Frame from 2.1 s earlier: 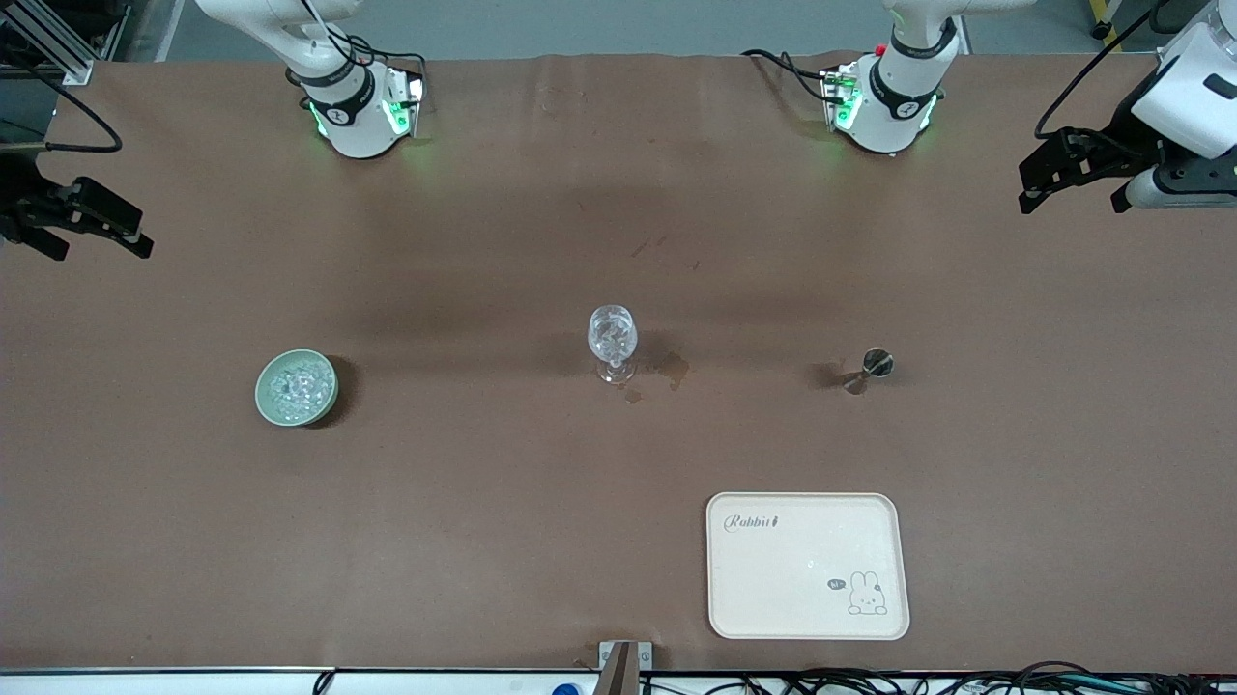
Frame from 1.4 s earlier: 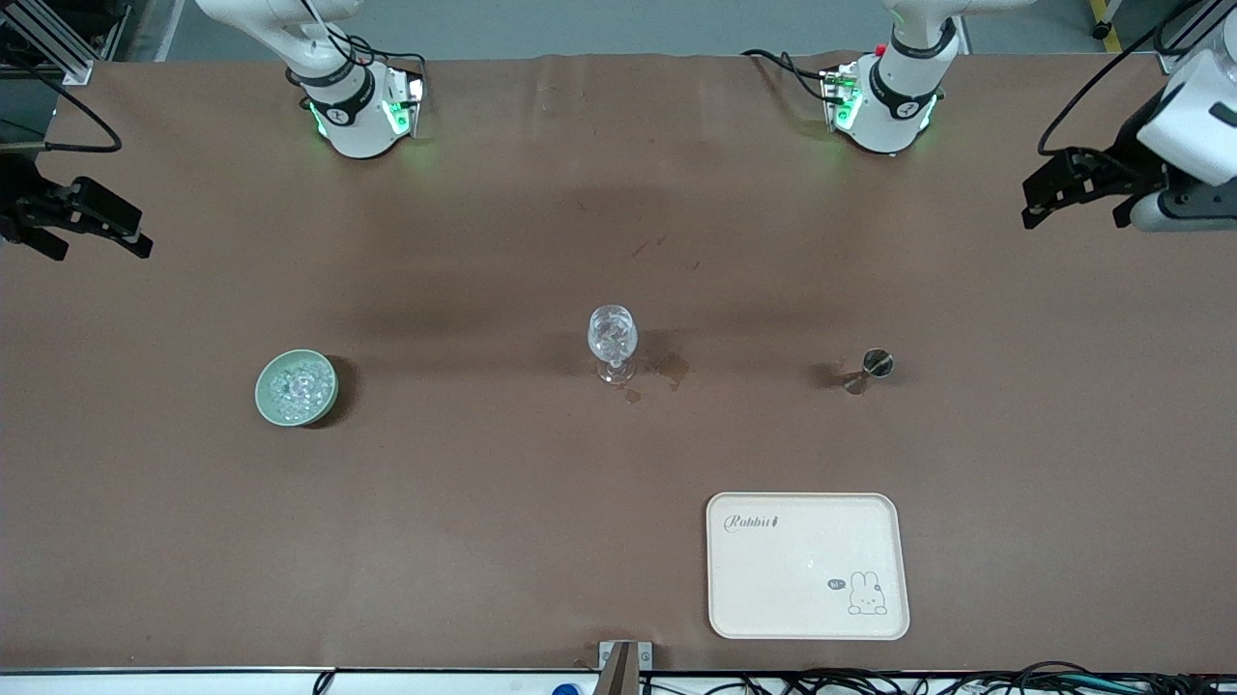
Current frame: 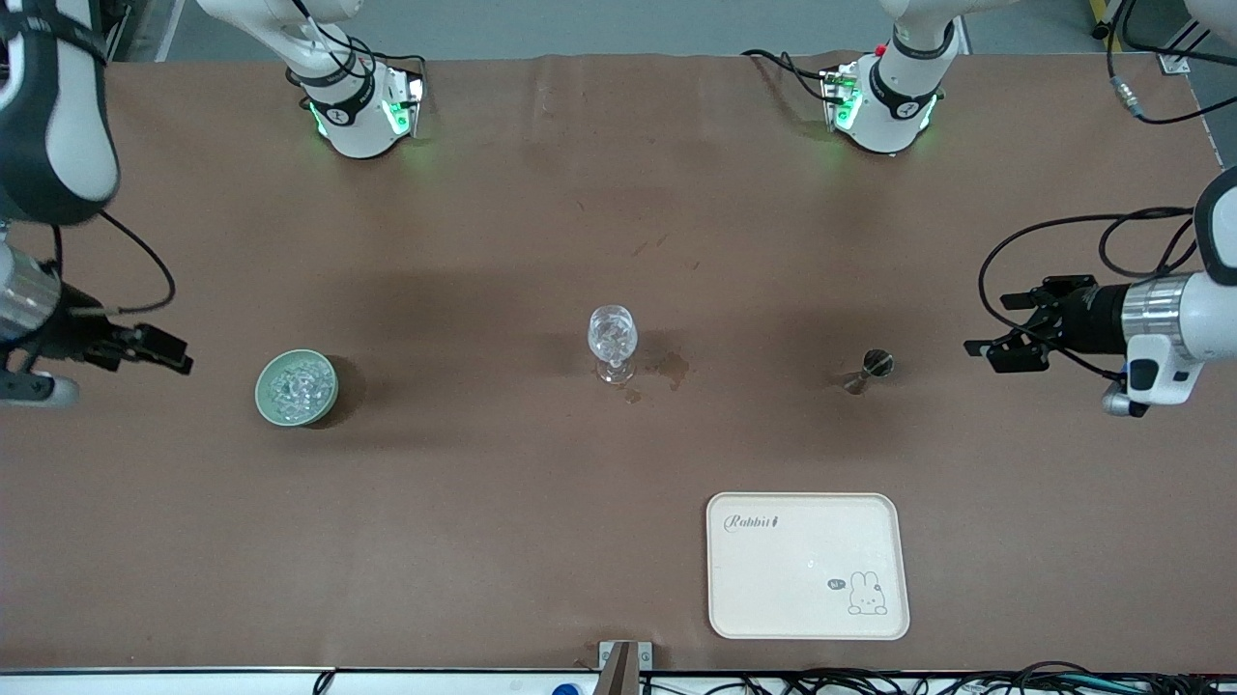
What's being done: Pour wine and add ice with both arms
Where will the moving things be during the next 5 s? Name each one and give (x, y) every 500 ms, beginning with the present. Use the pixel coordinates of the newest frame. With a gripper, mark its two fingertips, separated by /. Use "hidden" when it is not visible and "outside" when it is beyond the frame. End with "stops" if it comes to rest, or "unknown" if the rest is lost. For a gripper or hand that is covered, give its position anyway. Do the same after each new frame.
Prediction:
steel jigger: (868, 371) (868, 371) (868, 371) (868, 371) (868, 371) (868, 371) (868, 371) (867, 371) (866, 371) (845, 372) (799, 363)
clear ice cube: (305, 384) (305, 384) (305, 384) (305, 384) (305, 384) (305, 384) (305, 384) (303, 385) (293, 388) (225, 388) (164, 355)
robot's left gripper: (968, 348)/(1000, 305) (953, 373)/(971, 325) (926, 394)/(934, 343) (906, 401)/(912, 351) (883, 406)/(888, 360) (867, 400)/(873, 359) (860, 393)/(866, 359) (857, 386)/(861, 364) (857, 380)/(859, 369) (837, 384)/(839, 372) (796, 378)/(800, 366)
robot's right gripper: (122, 366)/(188, 369) (196, 394)/(252, 398) (239, 396)/(290, 399) (267, 395)/(312, 397) (283, 389)/(321, 391) (285, 386)/(313, 388) (284, 385)/(309, 386) (290, 385)/(302, 386) (283, 389)/(294, 391) (213, 385)/(227, 386) (150, 344)/(165, 345)

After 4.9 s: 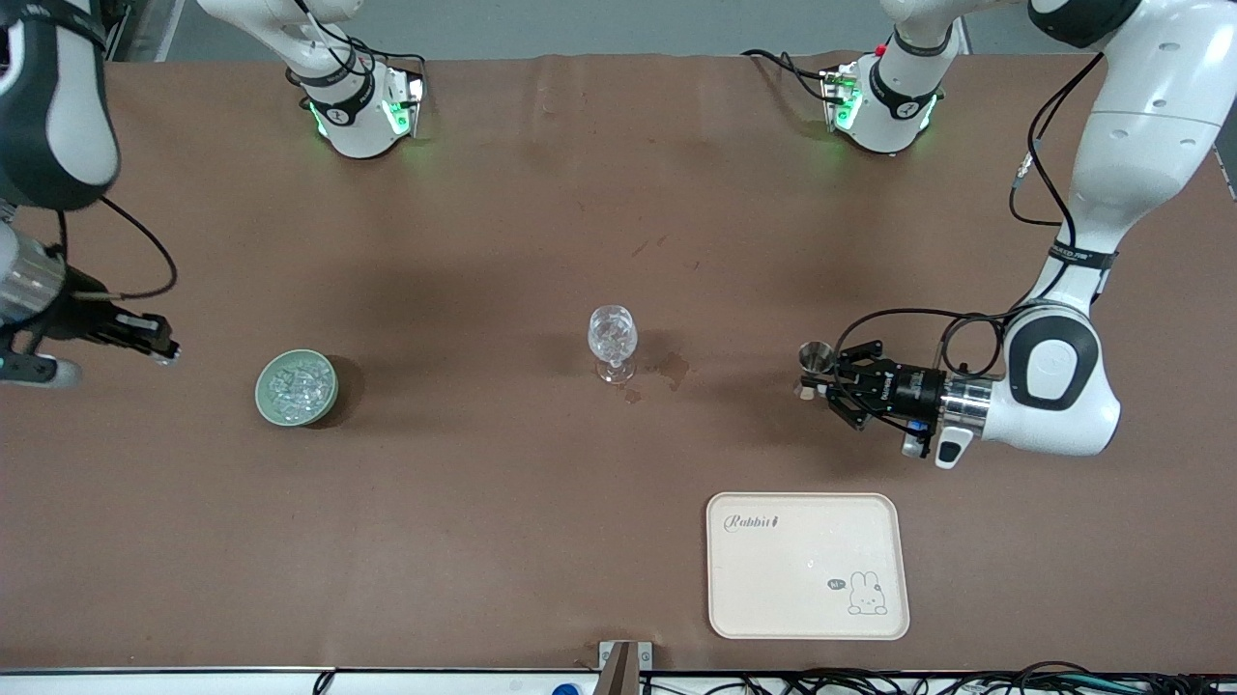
steel jigger: (810, 367) (731, 340) (668, 323) (650, 319) (644, 318) (638, 317) stops
clear ice cube: (168, 359) (142, 329) (134, 319) stops
robot's left gripper: (804, 380)/(808, 368) (729, 357)/(734, 345) (676, 340)/(680, 327) (662, 335)/(666, 322) (659, 336)/(663, 323) (651, 333)/(655, 321) (657, 338)/(660, 325) (656, 338)/(658, 325) stops
robot's right gripper: (161, 352)/(176, 353) (130, 320)/(146, 321) (126, 310)/(142, 311) stops

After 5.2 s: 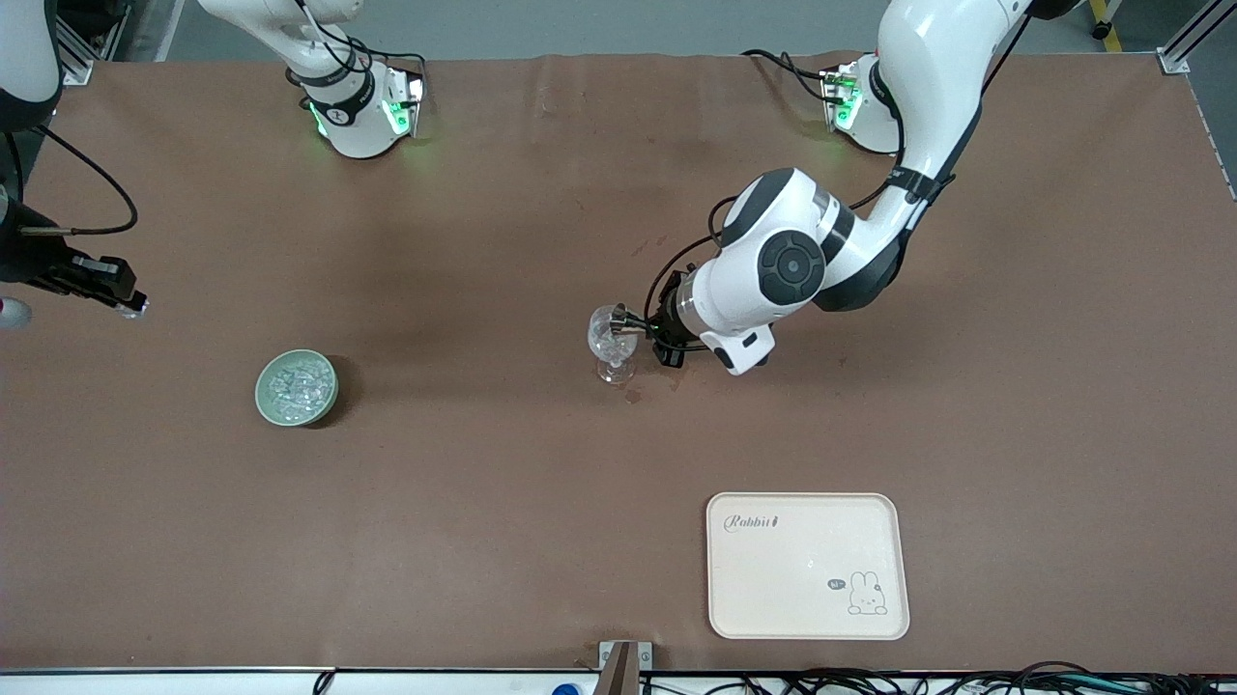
steel jigger: (630, 320) (627, 319) (629, 319) (632, 322) (652, 349) (758, 444) (831, 520) (847, 541) (851, 540) (848, 534) (858, 531)
clear ice cube: (130, 313) (130, 313) (130, 313) (130, 313) (130, 313) (153, 314) (252, 324) (416, 336) (548, 338) (608, 328) (620, 326)
robot's left gripper: (651, 335)/(653, 323) (648, 331)/(649, 318) (656, 332)/(656, 319) (655, 330)/(656, 317) (669, 358)/(670, 344) (770, 462)/(767, 447) (830, 536)/(824, 522) (844, 551)/(837, 538) (851, 550)/(843, 538) (844, 545)/(837, 533) (874, 562)/(849, 519)
robot's right gripper: (125, 302)/(141, 304) (125, 302)/(141, 304) (125, 302)/(141, 304) (125, 302)/(141, 304) (125, 303)/(141, 304) (131, 305)/(147, 306) (242, 316)/(258, 318) (419, 327)/(434, 331) (539, 333)/(554, 337) (587, 321)/(601, 324) (602, 315)/(615, 318)

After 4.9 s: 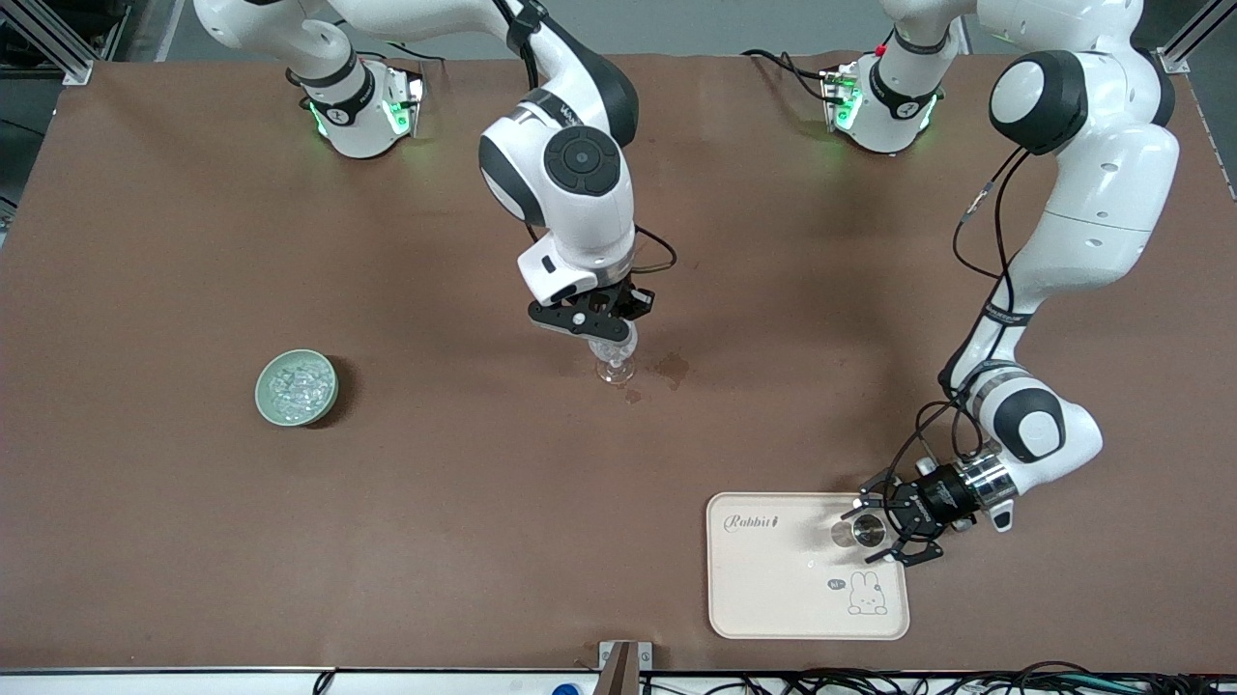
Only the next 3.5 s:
robot's left gripper: (866, 560)/(844, 522) (910, 552)/(887, 495) (980, 486)/(975, 424) (966, 417)/(995, 366) (993, 336)/(1065, 318) (1024, 244)/(1110, 238) (1023, 200)/(1106, 197) (1021, 203)/(1104, 200)
robot's right gripper: (601, 315)/(615, 318) (597, 315)/(618, 320) (573, 316)/(628, 329) (434, 364)/(497, 378) (205, 361)/(272, 374) (98, 318)/(166, 327) (45, 285)/(119, 290) (18, 270)/(98, 270)

